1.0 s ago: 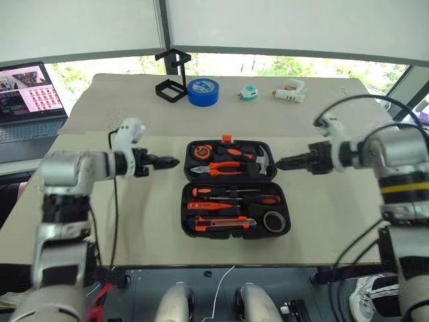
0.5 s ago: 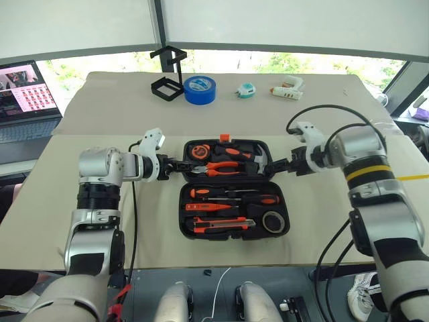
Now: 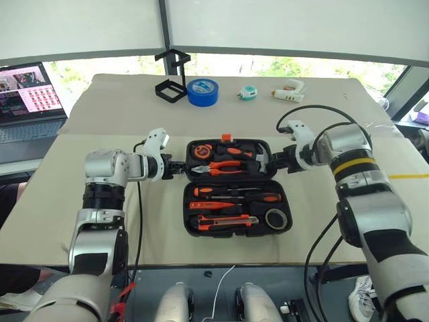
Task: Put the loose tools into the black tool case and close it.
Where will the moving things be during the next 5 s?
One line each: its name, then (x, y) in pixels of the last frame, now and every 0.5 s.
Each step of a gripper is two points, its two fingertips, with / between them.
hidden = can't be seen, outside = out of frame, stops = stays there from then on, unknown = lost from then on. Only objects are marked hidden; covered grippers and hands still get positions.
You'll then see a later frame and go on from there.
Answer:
black tool case: (235, 188) (230, 182) (222, 197) (223, 222) (221, 216) (218, 205) (218, 196) (218, 188) (218, 187) (218, 187) (213, 187)
left gripper: (190, 166)/(190, 168) (180, 164)/(181, 167) (161, 177)/(164, 181) (143, 188)/(151, 196) (168, 183)/(168, 185) (181, 185)/(181, 187) (204, 181)/(204, 183) (227, 177)/(227, 179) (232, 176)/(232, 178) (230, 176)/(230, 178) (228, 175)/(228, 177)
right gripper: (267, 163)/(267, 166) (266, 160)/(266, 164) (280, 177)/(275, 184) (294, 215)/(290, 226) (270, 249)/(269, 251) (249, 226)/(248, 229) (255, 216)/(255, 218) (261, 207)/(261, 208) (258, 201)/(258, 203) (251, 197)/(251, 199) (245, 193)/(245, 195)

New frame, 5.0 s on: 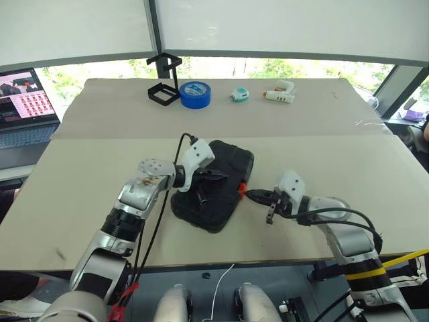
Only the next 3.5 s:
left gripper: (228, 175)/(228, 177) (229, 178)/(229, 180) (229, 178)/(229, 180) (228, 178)/(228, 180) (227, 178)/(227, 180) (225, 179)/(225, 181) (205, 176)/(210, 185) (176, 172)/(188, 190)
right gripper: (245, 193)/(245, 195) (246, 187)/(246, 189) (242, 199)/(242, 202) (245, 195)/(245, 197) (241, 196)/(241, 198) (237, 197)/(237, 199) (248, 194)/(246, 202) (270, 190)/(264, 204)

